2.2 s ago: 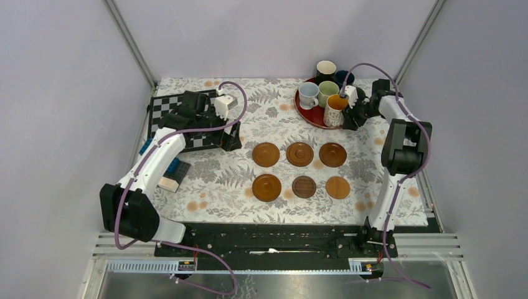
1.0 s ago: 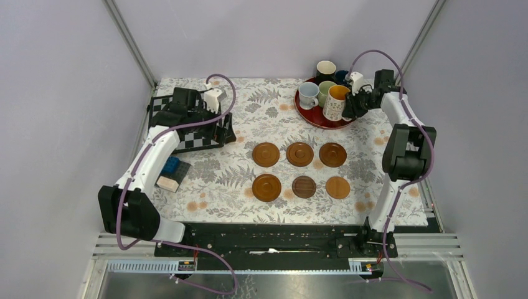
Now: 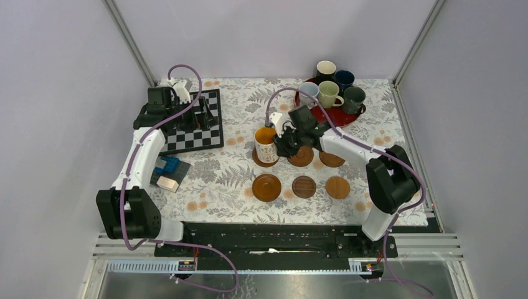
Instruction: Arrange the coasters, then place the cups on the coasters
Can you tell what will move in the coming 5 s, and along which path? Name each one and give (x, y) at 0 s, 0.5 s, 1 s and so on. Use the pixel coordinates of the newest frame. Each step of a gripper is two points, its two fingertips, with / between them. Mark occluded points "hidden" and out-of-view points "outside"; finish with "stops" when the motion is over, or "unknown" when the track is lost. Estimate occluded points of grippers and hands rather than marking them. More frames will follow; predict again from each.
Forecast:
robot's right gripper: (278, 154)/(280, 151) (277, 153)/(279, 150) (276, 154)/(278, 151) (276, 155)/(278, 152) (275, 157)/(277, 154) (272, 156)/(276, 149) (270, 157)/(278, 145) (272, 152)/(281, 137) (314, 109)/(329, 99) (347, 107)/(362, 102) (354, 112)/(367, 108)

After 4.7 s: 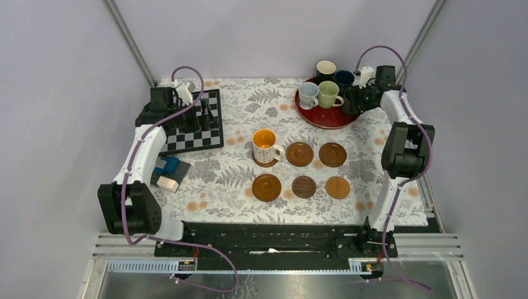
dark gray-green mug: (354, 100) (354, 100) (353, 100) (351, 100) (351, 102) (347, 92) (306, 150) (287, 181) (273, 180) (267, 181) (266, 182)
robot's right gripper: (351, 110)/(364, 106) (355, 110)/(367, 106) (353, 110)/(361, 107) (355, 112)/(357, 111) (356, 112)/(359, 111) (352, 103)/(354, 102) (315, 161)/(316, 158) (298, 186)/(298, 183) (285, 186)/(286, 182) (280, 187)/(280, 184) (278, 187)/(279, 184)

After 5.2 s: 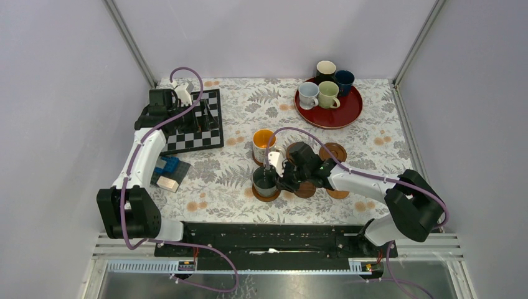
robot's right gripper: (278, 188)/(279, 183) (279, 194)/(282, 178) (284, 170)/(289, 153) (293, 161)/(296, 154) (290, 174)/(292, 170) (287, 178)/(289, 172) (286, 182)/(289, 173) (286, 184)/(289, 172) (286, 186)/(289, 173) (299, 167)/(306, 154) (332, 118)/(339, 114)

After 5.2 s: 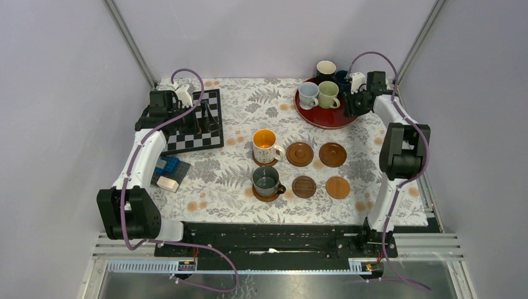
light green mug: (328, 95) (328, 95) (336, 97) (359, 105) (369, 109) (369, 109) (369, 109) (368, 112) (369, 115) (370, 110) (325, 117)
black mug with cream interior: (326, 73) (326, 73) (332, 75) (355, 82) (365, 86) stops
round red tray: (328, 103) (328, 103) (336, 105) (358, 113) (368, 116) stops
pale blue mug: (309, 96) (309, 96) (316, 98) (338, 106) (348, 109) (348, 109) (348, 109) (348, 109) (348, 109) (348, 109) hidden
navy blue mug: (344, 83) (344, 83) (350, 83) (372, 92) (382, 97) (382, 97) (382, 97) (382, 97) (382, 97) (382, 97) hidden
robot's right gripper: (344, 115)/(351, 112) (346, 112)/(353, 109) (359, 113)/(366, 111) (384, 124)/(392, 122) (382, 137)/(394, 133) (382, 120)/(395, 115) (372, 122)/(382, 119) (372, 120)/(376, 119) (376, 130)/(378, 129) (383, 122)/(385, 121) (334, 128)/(336, 126)

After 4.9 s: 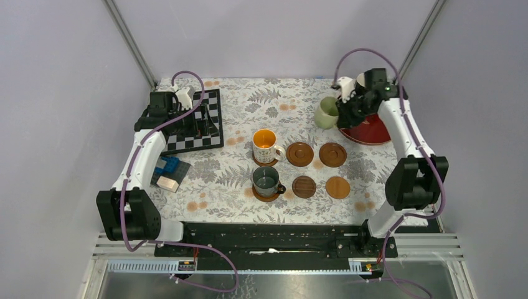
light green mug: (328, 113) (309, 138) (302, 146) stops
robot's right gripper: (339, 126)/(341, 124) (317, 153)/(319, 151) (311, 157)/(313, 155) (311, 158)/(313, 156) (311, 158)/(313, 156) (311, 158)/(313, 156) (309, 160)/(314, 155) (303, 156)/(317, 143) (327, 115)/(345, 106) (364, 100)/(383, 96) (365, 102)/(381, 100)

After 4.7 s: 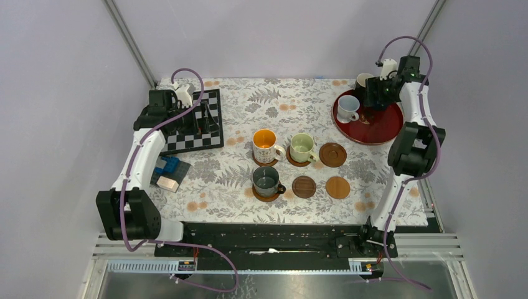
black mug with cream interior: (365, 86) (365, 86) (365, 86) (365, 86) (365, 86) (364, 86) (364, 86) (363, 86) (364, 79) (365, 70) (365, 64)
robot's right gripper: (364, 104)/(382, 101) (365, 101)/(380, 99) (364, 100)/(378, 98) (364, 101)/(374, 99) (365, 102)/(375, 100) (362, 101)/(372, 99) (361, 101)/(371, 99) (363, 100)/(367, 99) (363, 99)/(366, 99) (363, 91)/(366, 90) (368, 78)/(371, 77)

